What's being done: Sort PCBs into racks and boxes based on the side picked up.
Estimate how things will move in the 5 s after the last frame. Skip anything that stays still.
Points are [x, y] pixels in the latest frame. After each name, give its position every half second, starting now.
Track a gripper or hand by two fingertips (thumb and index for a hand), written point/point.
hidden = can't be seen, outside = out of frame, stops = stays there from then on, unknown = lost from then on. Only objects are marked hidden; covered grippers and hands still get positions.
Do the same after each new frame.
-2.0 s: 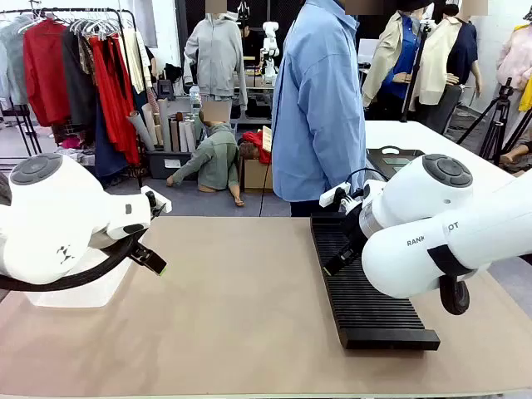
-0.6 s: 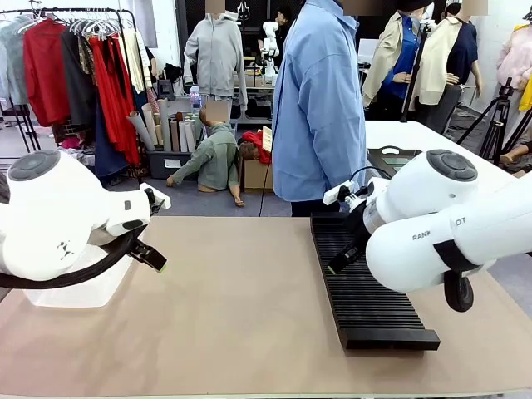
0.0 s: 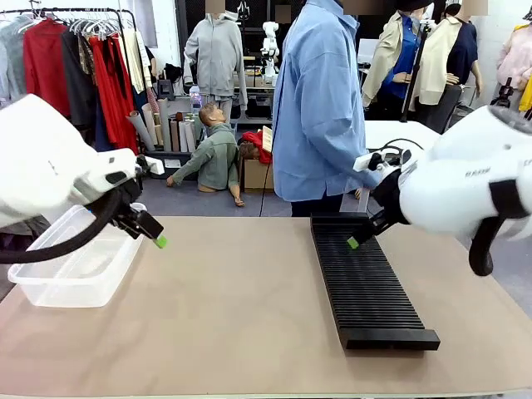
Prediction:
black tray: [399, 165] [397, 163] [388, 152] [339, 160] [269, 173] [247, 185] [255, 185] [257, 186] [252, 191] [246, 197] [240, 198]
green circuit board: hidden hidden [374, 155] [318, 163] [246, 176] [225, 187] [234, 179] [240, 175] [242, 177] [244, 182] [240, 183]
green circuit board: hidden hidden [383, 145] [347, 157] [287, 171] [268, 183] [276, 185] [279, 188] [275, 192] [269, 195] [262, 195]
hand on the left: outside outside [372, 160]/[366, 168] [300, 159]/[291, 166] [251, 165]/[219, 178] [238, 180]/[205, 190] [240, 174]/[219, 180] [242, 170]/[241, 164] [243, 170]/[249, 163] [243, 173]/[248, 170] [238, 174]/[244, 171]
hand on the right: outside outside [389, 132]/[384, 138] [369, 145]/[363, 152] [321, 159]/[320, 169] [300, 171]/[307, 178] [311, 176]/[318, 182] [315, 182]/[322, 188] [310, 185]/[317, 190] [303, 185]/[310, 190] [296, 185]/[304, 190]
robot's left gripper: [165, 244]/[141, 235] [144, 225]/[126, 229] [114, 198]/[98, 213] [100, 202]/[86, 218] [102, 202]/[88, 218] [102, 202]/[89, 218] [102, 203]/[89, 218] [102, 203]/[89, 218] [102, 203]/[89, 218] [102, 203]/[89, 219] [87, 200]/[77, 219]
robot's right gripper: [378, 230]/[351, 244] [385, 222]/[368, 224] [415, 226]/[404, 214] [425, 225]/[420, 208] [428, 223]/[427, 205] stops

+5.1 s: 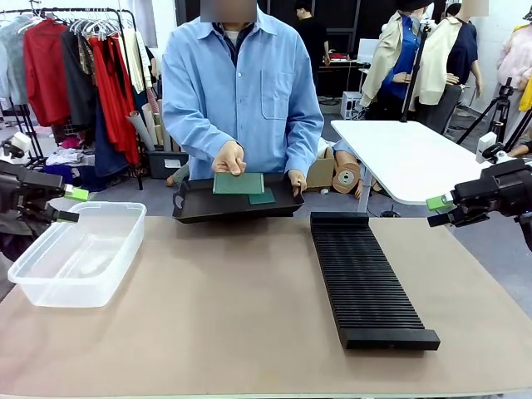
black tray: [239, 198] [243, 197] [247, 197] [248, 198] [249, 199] stops
green circuit board: [239, 183] [242, 185] [246, 187] [250, 189] [256, 191] [262, 192] stops
green circuit board: [261, 195] [266, 194] [270, 196] [272, 197] stops
hand on the left: [237, 174]/[243, 171] [241, 175]/[247, 172] [245, 177]/[250, 175] [249, 178]/[254, 176] [254, 180]/[258, 177] [258, 182]/[262, 178] stops
hand on the right: [295, 185]/[303, 190] [300, 184]/[308, 189] [305, 186]/[313, 191] [307, 187]/[314, 192] [308, 187]/[315, 192] [308, 187]/[315, 193] outside outside outside outside outside
robot's right gripper: [430, 224]/[428, 206] [412, 212]/[414, 191] [370, 200]/[372, 178] [333, 198]/[332, 175] [298, 198]/[296, 175] [289, 196]/[288, 173] [275, 200]/[275, 179] [275, 196]/[274, 177] [269, 192]/[269, 182] [268, 189]/[268, 189] [268, 192]/[268, 191]

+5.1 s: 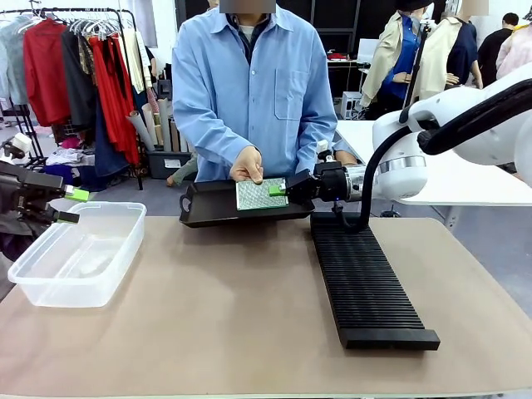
black tray: [248, 203] [245, 202] [243, 201] [241, 198] [241, 198] stops
green circuit board: [262, 194] [262, 194] [262, 194] [262, 194] [278, 193] [299, 191] [320, 195] [340, 205] [346, 215] [347, 227] [348, 233]
hand on the left: [258, 181]/[261, 178] [256, 177]/[252, 180] [230, 181]/[223, 186] [187, 190]/[181, 194] [179, 192]/[173, 196] stops
robot's right gripper: [268, 192]/[268, 191] [268, 192]/[268, 191] [268, 192]/[268, 191] [268, 192]/[268, 191] [268, 192]/[268, 191] [293, 185]/[293, 185] [332, 194]/[332, 193] [351, 203]/[351, 203] [355, 214]/[355, 214] [354, 227]/[354, 227] [357, 231]/[357, 232]

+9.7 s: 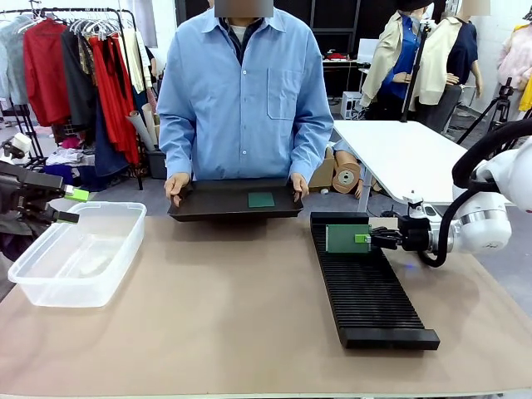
hand on the right: [297, 190]/[303, 196] [297, 190]/[304, 196] [298, 190]/[305, 196] [298, 190]/[306, 196] [297, 185]/[308, 197] [248, 187]/[279, 200] [258, 191]/[281, 199] [263, 193]/[279, 201] [262, 190]/[275, 193] [261, 184]/[273, 188] [261, 180]/[273, 184]
robot's right gripper: [356, 238]/[356, 238] [356, 238]/[356, 239] [356, 239]/[357, 239] [358, 242]/[359, 247] [362, 236]/[366, 245] [367, 231]/[372, 242] [367, 233]/[372, 244] [367, 233]/[372, 244] [367, 231]/[372, 242] [381, 206]/[388, 215] [389, 213]/[404, 211]

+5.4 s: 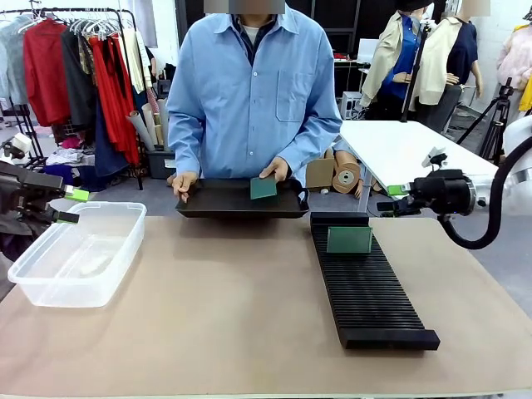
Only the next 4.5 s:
green circuit board: [263, 187] [258, 177] [254, 171] [240, 172] [235, 175] [230, 177] [229, 177] [230, 183] stops
hand on the right: [260, 176]/[273, 181] [254, 168]/[268, 173] [249, 160]/[263, 166] [236, 158]/[252, 166] [231, 160]/[248, 168] [228, 161]/[244, 169] [227, 160]/[243, 169] [229, 165]/[246, 174] stops
robot's left gripper: [87, 199]/[78, 218] [87, 199]/[78, 218] [87, 199]/[78, 218] [87, 199]/[78, 218] [87, 198]/[79, 218] [97, 195]/[91, 217] [120, 193]/[114, 216] [145, 176]/[141, 199] [173, 166]/[173, 189] [192, 170]/[194, 193]

